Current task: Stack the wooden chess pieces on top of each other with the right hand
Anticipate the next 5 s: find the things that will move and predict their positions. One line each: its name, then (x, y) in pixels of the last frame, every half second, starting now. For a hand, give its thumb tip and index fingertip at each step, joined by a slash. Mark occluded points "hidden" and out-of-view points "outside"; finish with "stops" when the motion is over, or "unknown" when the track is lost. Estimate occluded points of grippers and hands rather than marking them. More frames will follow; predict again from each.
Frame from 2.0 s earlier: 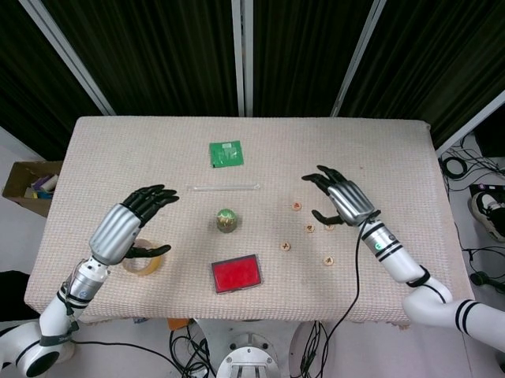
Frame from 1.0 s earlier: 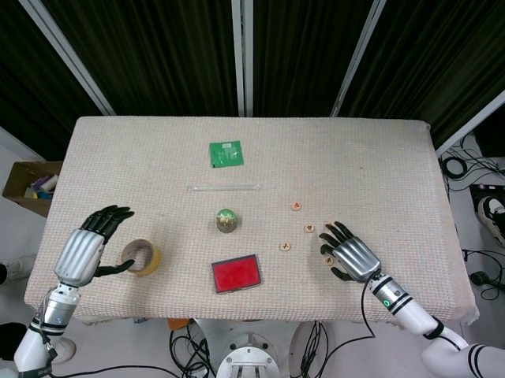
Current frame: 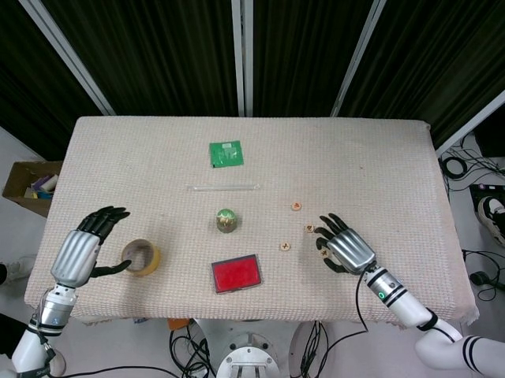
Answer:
wooden chess piece with black character: (324, 252) (297, 244) (286, 245) stops
wooden chess piece with black character: (309, 228) hidden hidden hidden hidden (309, 228) (309, 228) (310, 227) (309, 227) (296, 241) (289, 245)
right robot hand: (324, 259)/(319, 248) (298, 250)/(292, 240) (288, 250)/(281, 241) (287, 250)/(281, 242) (288, 250)/(280, 241) (304, 242)/(295, 229) (312, 236)/(306, 222) (311, 234)/(306, 223) (310, 233)/(305, 224) (298, 248)/(292, 239) (291, 250)/(285, 241)

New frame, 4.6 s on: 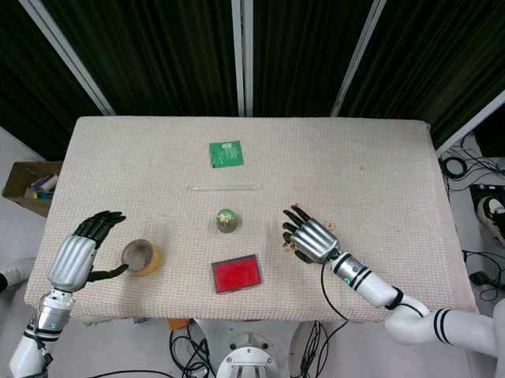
wooden chess piece with red character: (329, 226) (329, 226) (329, 226) (329, 226) hidden (329, 226) (329, 224) (326, 223) (293, 237) (286, 243) (286, 243)
right robot hand: (295, 251)/(289, 243) (290, 250)/(284, 241) (287, 249)/(281, 240) (288, 250)/(280, 241) (306, 239)/(296, 224) (329, 234)/(321, 218) (330, 230)/(325, 219) (327, 229)/(322, 219) (294, 243)/(288, 234) (288, 247)/(282, 239) (288, 248)/(282, 240)

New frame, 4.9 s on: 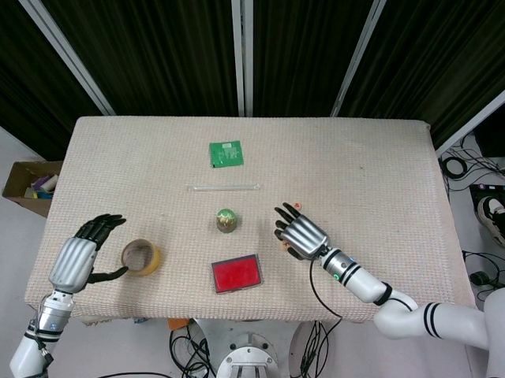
wooden chess piece with red character: (296, 206) (296, 206) (296, 206) (296, 206) (296, 206) (296, 206) (296, 208) (292, 225) (287, 238) stops
right robot hand: (288, 248)/(282, 240) (289, 247)/(282, 239) (299, 233)/(291, 220) (303, 219)/(294, 203) (298, 211)/(291, 198) (298, 210)/(292, 200) (297, 213)/(292, 203) (294, 230)/(288, 221) (289, 243)/(282, 235) stops

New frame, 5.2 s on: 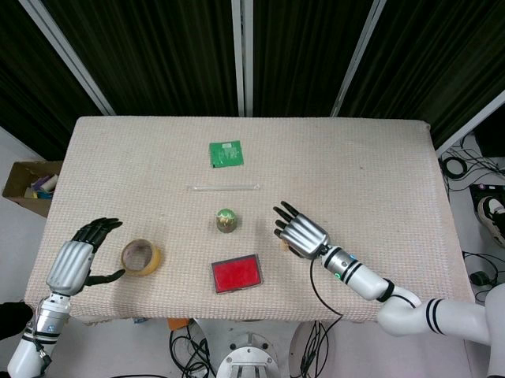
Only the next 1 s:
left robot hand: (125, 270)/(122, 223) (125, 270)/(122, 223) (96, 267)/(90, 220)
right robot hand: (289, 246)/(282, 238) (289, 248)/(280, 239) (351, 232)/(344, 200)

